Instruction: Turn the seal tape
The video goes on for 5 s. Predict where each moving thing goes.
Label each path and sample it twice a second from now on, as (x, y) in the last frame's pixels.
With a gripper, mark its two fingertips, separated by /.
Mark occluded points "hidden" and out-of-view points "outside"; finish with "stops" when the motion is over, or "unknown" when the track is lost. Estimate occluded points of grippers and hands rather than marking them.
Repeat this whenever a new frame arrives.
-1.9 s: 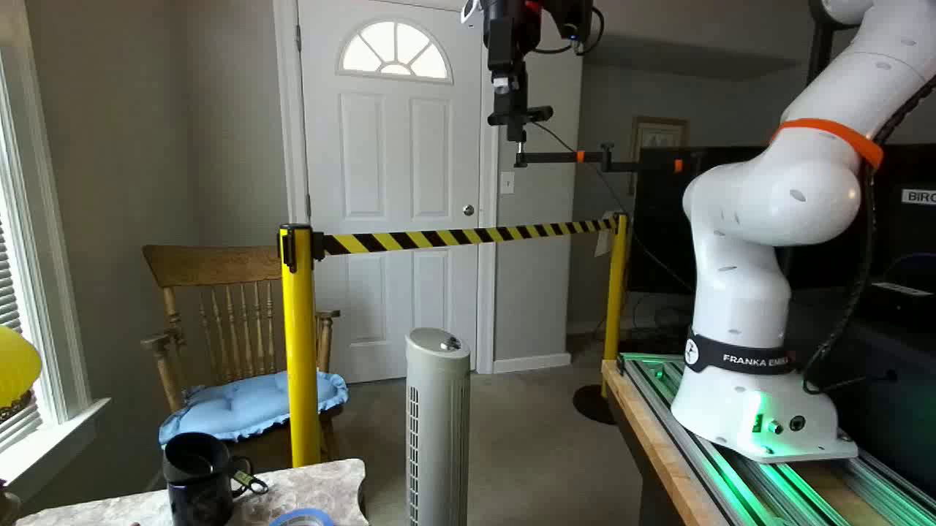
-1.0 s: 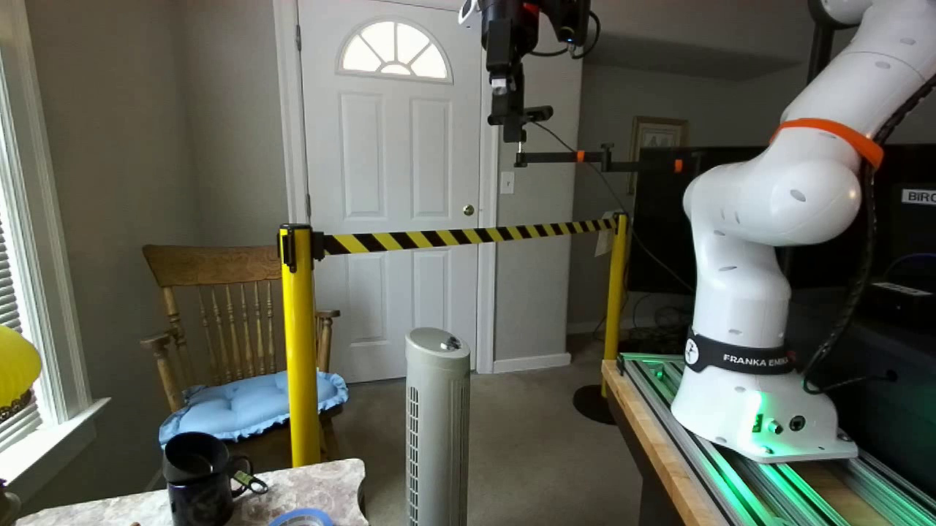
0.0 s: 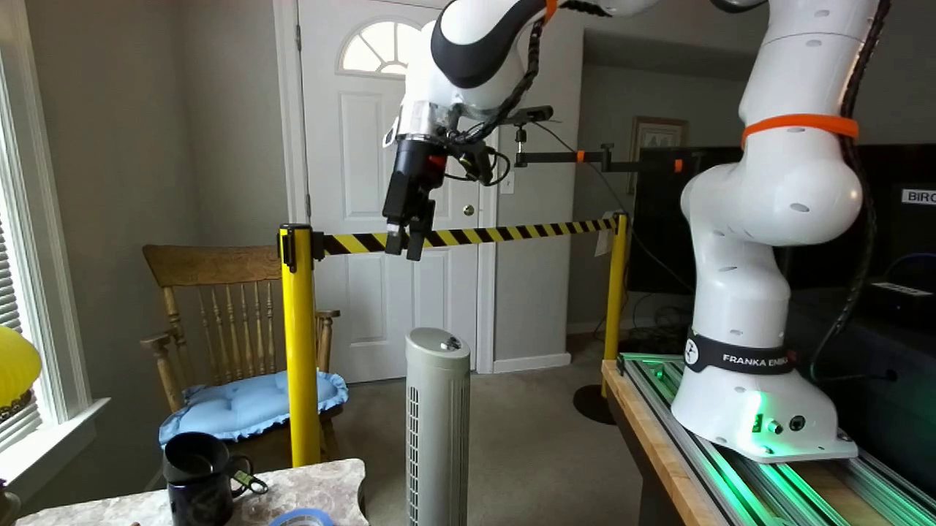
gripper: (412, 261)/(394, 256) (396, 319)/(369, 327) (392, 340)/(363, 358) (389, 340)/(360, 361) (374, 358)/(344, 381) (351, 406)/(324, 436) (338, 449)/(313, 484) (320, 482)/(295, 524) (317, 488)/outside (317, 491)/outside (316, 505)/outside

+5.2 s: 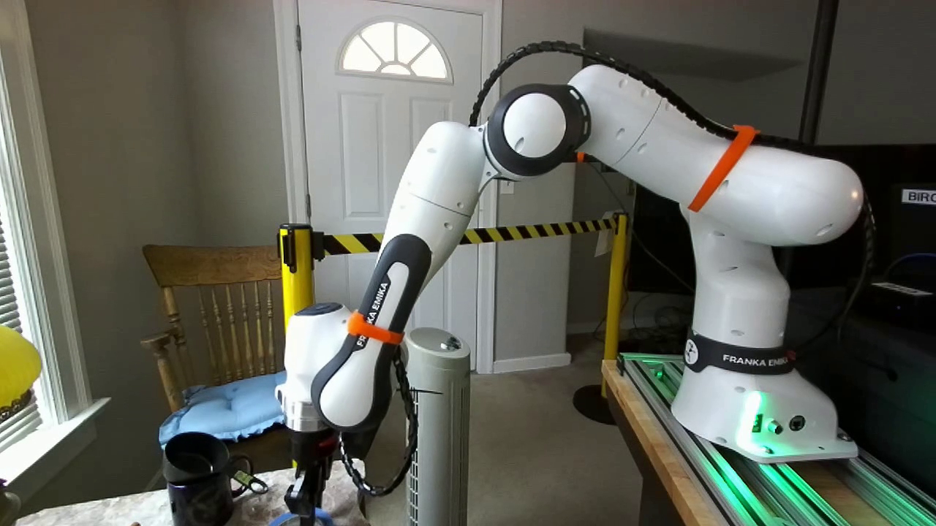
blue tape roll: (303, 525) (293, 522) (288, 514) (283, 505) (280, 499) (277, 511) (276, 516) (277, 505) (276, 503) (272, 506) (281, 498)
gripper: (315, 510)/(308, 523) (306, 505)/(302, 514) (277, 459)/(273, 469) (283, 456)/(280, 467) (292, 466)/(290, 478) (285, 465)/(283, 477) (280, 519)/outside (289, 477)/(285, 488) (290, 469)/(287, 480) (279, 463)/(277, 475) (299, 460)/(298, 474)

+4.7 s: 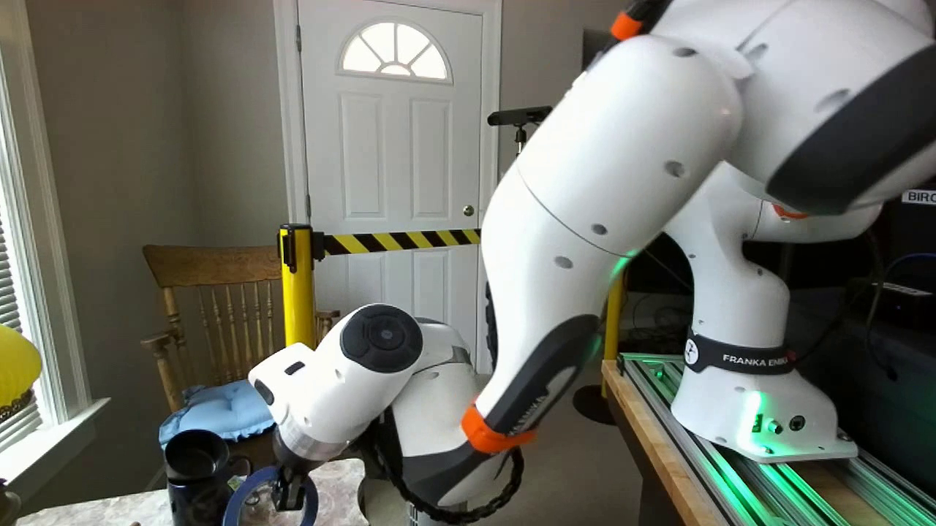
blue tape roll: (271, 507) (290, 490) (306, 476) (300, 486) (294, 493) (294, 483) (292, 480) (288, 481) (293, 490) (299, 501) (303, 509)
gripper: (278, 470)/(277, 484) (317, 452)/(316, 465) (314, 431)/(313, 444) (301, 439)/(300, 451) (303, 447)/(302, 459) (306, 429)/(306, 440) (301, 449)/(297, 461) (304, 444)/(299, 456) (309, 459)/(303, 469) (321, 469)/(313, 479) (324, 475)/(316, 485)

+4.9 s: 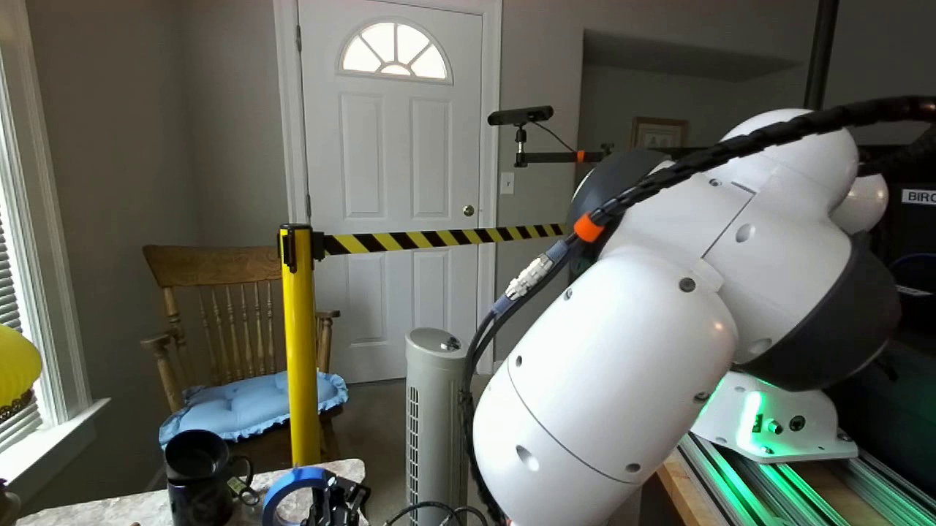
blue tape roll: (303, 508) (302, 511) (301, 513) (302, 514) (303, 516) (296, 520) (285, 521) (281, 522) (279, 523) stops
gripper: (323, 475)/(316, 485) (322, 477)/(315, 487) (320, 480)/(313, 490) (319, 482)/(312, 492) (323, 478)/(311, 497) (327, 465)/(292, 513) (298, 458)/(247, 515) (294, 429)/(240, 489) (296, 381)/(237, 435) (304, 375)/(243, 417) (292, 400)/(232, 437)

